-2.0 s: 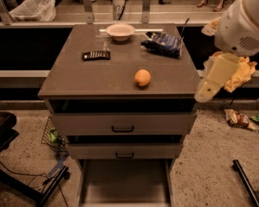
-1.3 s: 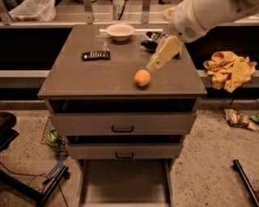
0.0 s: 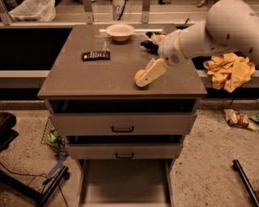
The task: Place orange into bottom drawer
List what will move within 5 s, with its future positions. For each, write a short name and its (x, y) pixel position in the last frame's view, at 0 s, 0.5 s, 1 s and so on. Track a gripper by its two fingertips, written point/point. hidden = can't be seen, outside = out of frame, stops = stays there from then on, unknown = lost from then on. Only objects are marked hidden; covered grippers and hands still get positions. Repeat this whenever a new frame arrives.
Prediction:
robot gripper: (139, 84)/(152, 38) (137, 89)/(148, 51) (136, 94)/(145, 65) (137, 95)/(145, 70) (138, 95)/(144, 74) (138, 95)/(144, 75) (138, 95)/(144, 75) (138, 95)/(144, 75) (138, 95)/(144, 75) (138, 97)/(147, 72) (141, 101)/(155, 62)

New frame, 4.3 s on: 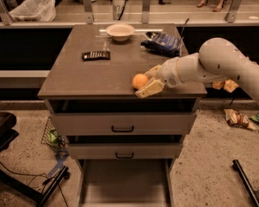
orange: (140, 82) (141, 80) (143, 79) (144, 79) (144, 77) (144, 77) (143, 77) (153, 72) (166, 77) (189, 110) (199, 134)
robot gripper: (138, 95)/(144, 75) (140, 100)/(152, 65) (139, 98)/(152, 61) (135, 93)/(148, 61) (134, 84)/(140, 69) (134, 82)/(139, 69) (133, 82)/(138, 70) (142, 78)/(147, 63) (154, 83)/(161, 67) (178, 114)/(184, 99) (189, 139)/(193, 125)

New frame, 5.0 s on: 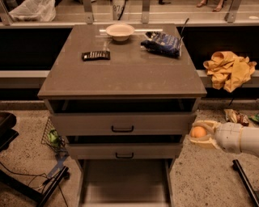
orange: (199, 134) (196, 136) (182, 150) (163, 169) (149, 176) (147, 176) (145, 177) (137, 182) (130, 186) (128, 190) (128, 192)
robot gripper: (189, 139)/(193, 125) (187, 143)/(190, 127) (174, 157)/(176, 141) (156, 177)/(157, 160) (143, 184)/(142, 169) (141, 184)/(140, 169) (139, 185)/(138, 170) (132, 189)/(131, 175) (125, 193)/(125, 180) (123, 197)/(123, 184) (122, 198)/(123, 186)

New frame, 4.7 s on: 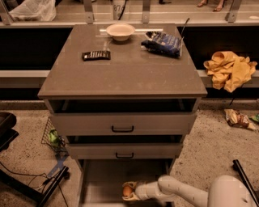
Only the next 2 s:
orange: (128, 191) (128, 192) (127, 193) (126, 196) (126, 200)
robot gripper: (123, 198)/(123, 185) (122, 198)/(122, 186) (122, 201)/(122, 185) (124, 204)/(123, 182) (130, 205)/(126, 175)

